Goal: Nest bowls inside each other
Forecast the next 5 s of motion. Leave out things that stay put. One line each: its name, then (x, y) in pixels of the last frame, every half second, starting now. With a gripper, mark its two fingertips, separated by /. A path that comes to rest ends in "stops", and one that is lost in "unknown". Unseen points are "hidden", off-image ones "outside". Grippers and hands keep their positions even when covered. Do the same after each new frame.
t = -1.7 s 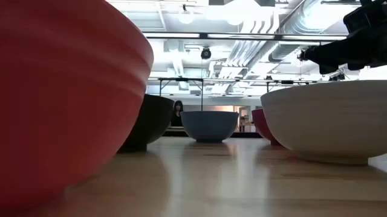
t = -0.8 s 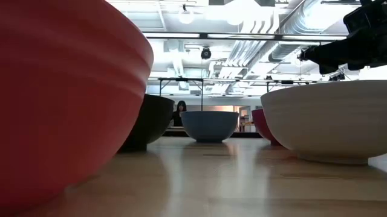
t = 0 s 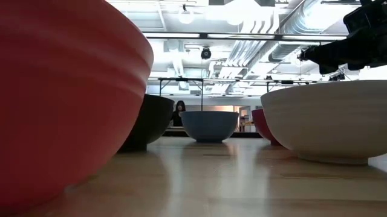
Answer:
robot's left gripper: (101, 41)/(95, 35) (101, 41)/(95, 35) (102, 31)/(95, 25) (102, 31)/(95, 21) (103, 30)/(97, 22) (101, 40)/(94, 32) (100, 30)/(92, 21) (96, 35)/(86, 26) stops
robot's right gripper: (314, 52)/(306, 56) (314, 52)/(306, 56) (314, 52)/(306, 56) (313, 49)/(306, 55) (308, 50)/(302, 57) (306, 47)/(300, 54) (309, 43)/(303, 53) (294, 66)/(294, 71) (302, 86)/(305, 87) (298, 99)/(301, 100) (295, 117)/(298, 118)

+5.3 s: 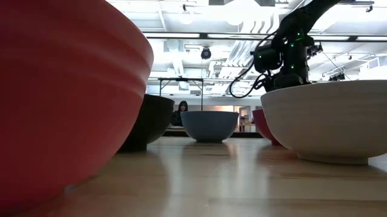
magenta bowl: (285, 126) (281, 113) (271, 75) (219, 54) (182, 62) (174, 55) (193, 86) (201, 103) (202, 108) (203, 112) (203, 117)
light blue bowl: (209, 126) (209, 126) (209, 126) (209, 126) (209, 126) (209, 126) (209, 126) (209, 126) (205, 126) (202, 125) (201, 125)
robot's left gripper: (97, 37)/(87, 27) (97, 36)/(87, 27) (97, 37)/(87, 27) (100, 45)/(93, 37) (98, 64)/(98, 60) stops
robot's right gripper: (297, 121)/(299, 122) (290, 105)/(290, 105) (279, 80)/(279, 80) (232, 69)/(232, 69) (195, 79)/(195, 79) (188, 66)/(188, 66) (207, 82)/(207, 82) (215, 96)/(215, 96) (218, 105)/(218, 105) (214, 109)/(214, 109) (211, 107)/(214, 108)

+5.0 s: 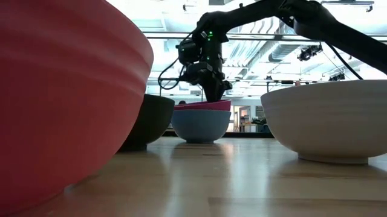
robot's left gripper: (96, 65)/(100, 59) (96, 65)/(100, 59) (96, 65)/(100, 60) (96, 65)/(100, 60) (96, 65)/(100, 60) (96, 65)/(100, 60) (96, 65)/(100, 60) (97, 65)/(100, 60) (97, 65)/(100, 59) (97, 65)/(100, 59) (93, 75)/(99, 71)
robot's right gripper: (211, 107)/(214, 108) (211, 104)/(213, 105) (212, 105)/(212, 105) (209, 105)/(210, 105) (207, 104)/(211, 106) (211, 103)/(214, 105) (208, 100)/(210, 101) (208, 100)/(208, 100) (208, 101)/(208, 102) (206, 99)/(207, 100) (188, 42)/(188, 47)

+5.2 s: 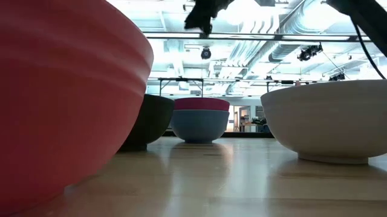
black bowl: hidden hidden hidden hidden hidden hidden hidden hidden (189, 76) (200, 92) (199, 100)
robot's left gripper: (96, 72)/(103, 66) (115, 66)/(122, 60) (117, 80)/(124, 79) (100, 97)/(105, 98) (96, 107)/(101, 107) (98, 111)/(99, 110) (104, 99)/(104, 99) (147, 61)/(147, 61) (185, 73)/(185, 73) (191, 91)/(191, 91) (189, 94)/(189, 94)
robot's right gripper: (185, 23)/(185, 27) outside outside outside outside outside outside outside outside stops

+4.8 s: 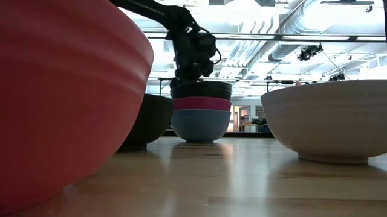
black bowl: (201, 98) (197, 103) (198, 104) stops
robot's left gripper: (192, 94)/(192, 94) (188, 95)/(188, 94) (194, 86)/(198, 82) (196, 84)/(196, 84) (198, 89)/(198, 89) (180, 72)/(181, 69) (159, 25)/(156, 17) outside outside outside outside
robot's right gripper: outside outside outside outside outside outside (263, 26)/(260, 34) (274, 55)/(272, 62) (312, 73)/(311, 78) (315, 77)/(312, 83) (294, 67)/(292, 75)

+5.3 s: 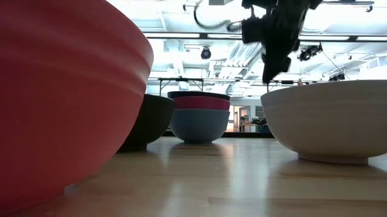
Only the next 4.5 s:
cream bowl: (334, 120) (334, 120) (334, 120) (334, 120) (334, 120) (334, 116) (332, 112) (330, 116) (328, 121) (328, 121)
robot's right gripper: (266, 78)/(265, 83) (253, 36)/(252, 45) (263, 57)/(265, 64) (301, 66)/(301, 72) (317, 91)/(316, 95) (318, 94)/(316, 98) (321, 102)/(319, 105) (328, 99)/(326, 103) (326, 93)/(324, 98) (327, 100)/(324, 105)

